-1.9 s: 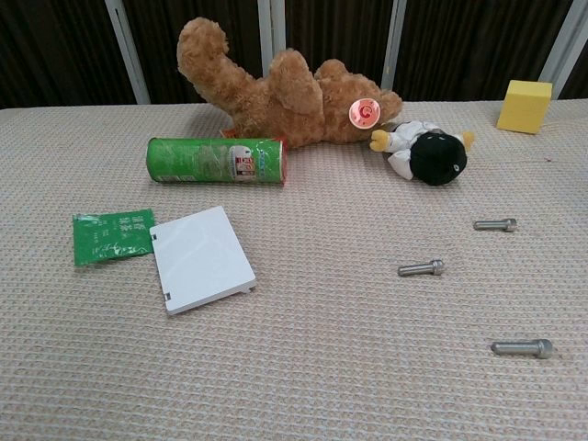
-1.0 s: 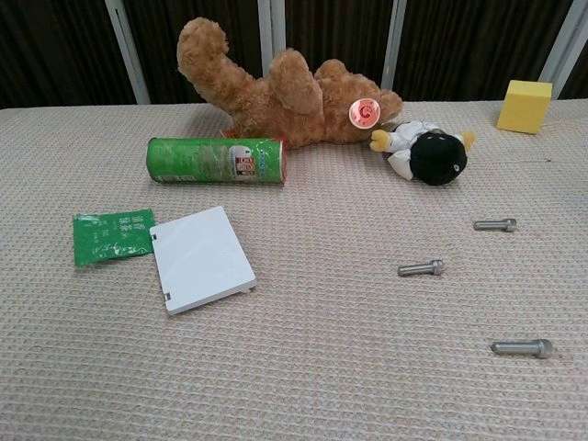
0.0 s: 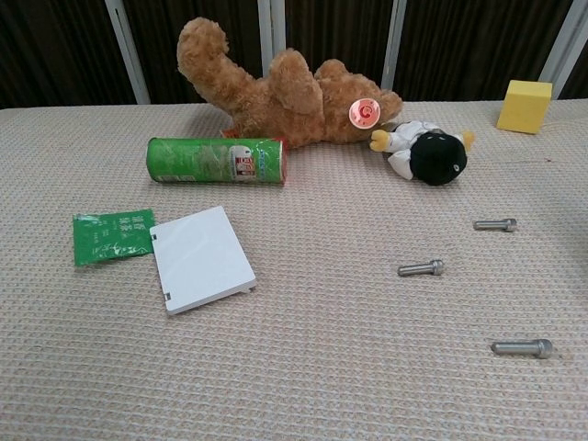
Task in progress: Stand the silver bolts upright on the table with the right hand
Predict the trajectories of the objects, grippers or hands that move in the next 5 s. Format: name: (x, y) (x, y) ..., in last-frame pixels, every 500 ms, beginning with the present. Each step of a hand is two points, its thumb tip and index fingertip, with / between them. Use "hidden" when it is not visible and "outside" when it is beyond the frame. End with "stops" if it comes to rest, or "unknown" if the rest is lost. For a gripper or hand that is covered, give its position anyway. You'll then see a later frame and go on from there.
silver bolt: (496, 225) (496, 225) (496, 225) (496, 225) (496, 225) (497, 225) (496, 227) (493, 226) (488, 218) (493, 209) (500, 203)
right robot hand: outside (524, 196)/(512, 160) (492, 219)/(489, 197) (483, 232)/(483, 212) (480, 230)/(481, 217) (479, 229)/(481, 220) (476, 232)/(480, 223) (474, 227)/(478, 218) (475, 214)/(478, 206) (485, 203)/(489, 194) (495, 196)/(500, 188)

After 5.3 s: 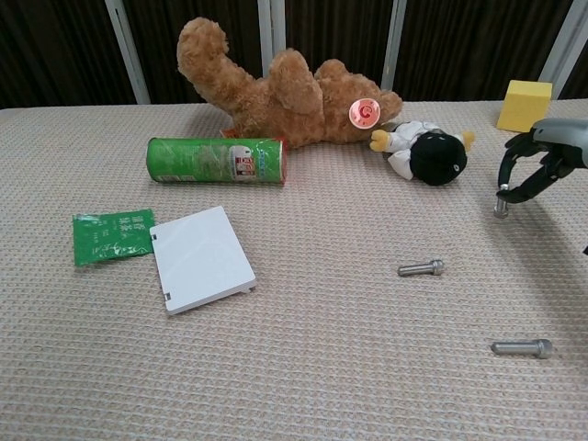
right robot hand: (498, 194)/(503, 186) (502, 195)/(506, 187) (504, 198)/(508, 191) (504, 202)/(508, 195) (507, 203)/(510, 196) (510, 205)/(507, 195) (513, 208)/(502, 192) (516, 207)/(497, 173) (487, 216)/(465, 180) (428, 247)/(415, 217) (409, 261)/(403, 239)

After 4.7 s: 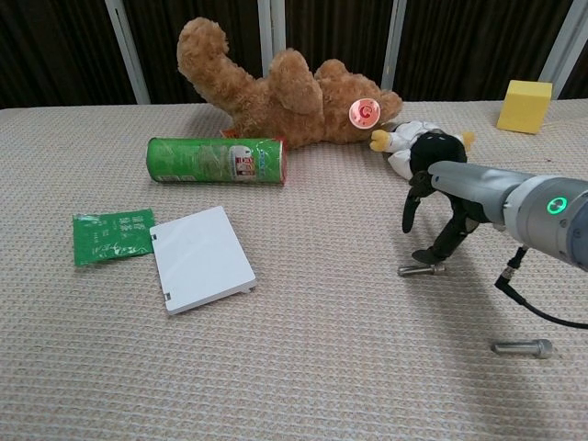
silver bolt: (422, 269) (422, 269) (422, 269) (422, 269) (422, 269) (422, 269) (422, 269) (423, 268) (423, 269) (423, 263) (421, 257)
right robot hand: (413, 255)/(406, 231) (405, 266)/(401, 246) (402, 274)/(401, 256) (404, 275)/(404, 260) (404, 277)/(406, 262) (404, 277)/(408, 264) (404, 277)/(410, 265) (405, 276)/(411, 265) (405, 277)/(411, 266) (405, 266)/(409, 256) (405, 258)/(408, 247)

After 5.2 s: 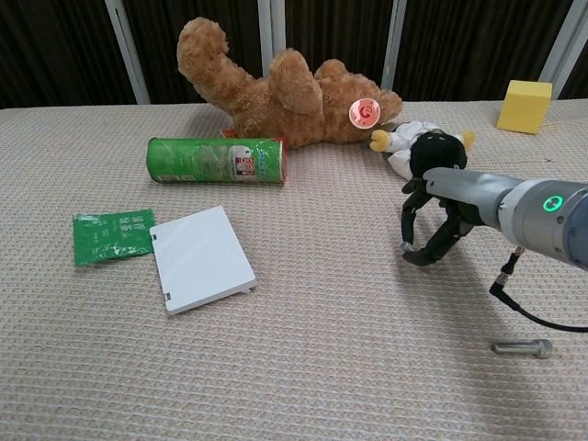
right robot hand: (404, 255)/(408, 244) (406, 252)/(410, 240) (408, 247)/(413, 235) (408, 247)/(412, 235) (407, 246)/(412, 234) (408, 247)/(413, 235) (409, 248)/(414, 237) (411, 250)/(416, 239) (413, 249)/(416, 239) (415, 248)/(415, 241) (417, 246)/(415, 242)

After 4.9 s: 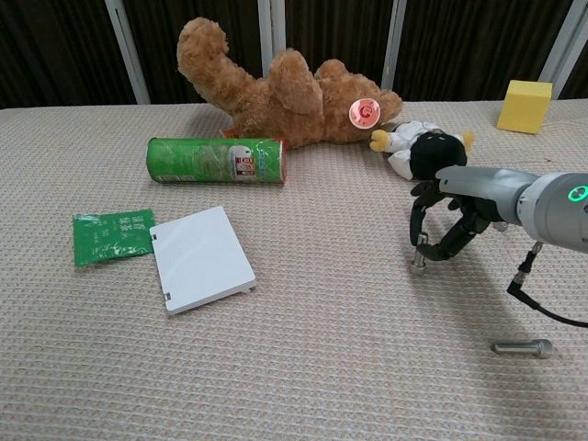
right robot hand: (417, 247)/(415, 243) (418, 243)/(415, 240) (423, 245)/(417, 240) (428, 249)/(420, 241) (432, 249)/(424, 239) (458, 240)/(441, 222) (499, 257)/(470, 218) (511, 291)/(480, 247) (507, 334)/(481, 296) (513, 345)/(494, 313) (525, 353)/(510, 325)

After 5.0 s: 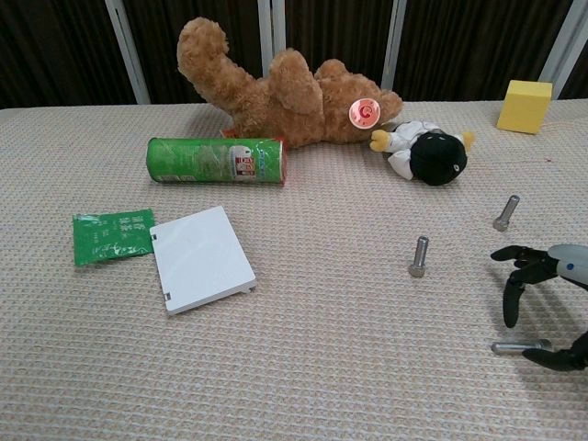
right robot hand: (525, 353)/(510, 325) (517, 346)/(503, 315) (517, 344)/(505, 313) (516, 355)/(506, 326) (515, 360)/(507, 334) (512, 360)/(506, 337) (508, 357)/(506, 338) (508, 356)/(508, 339) (509, 355)/(509, 340) (508, 351)/(507, 335) (506, 339)/(505, 322)

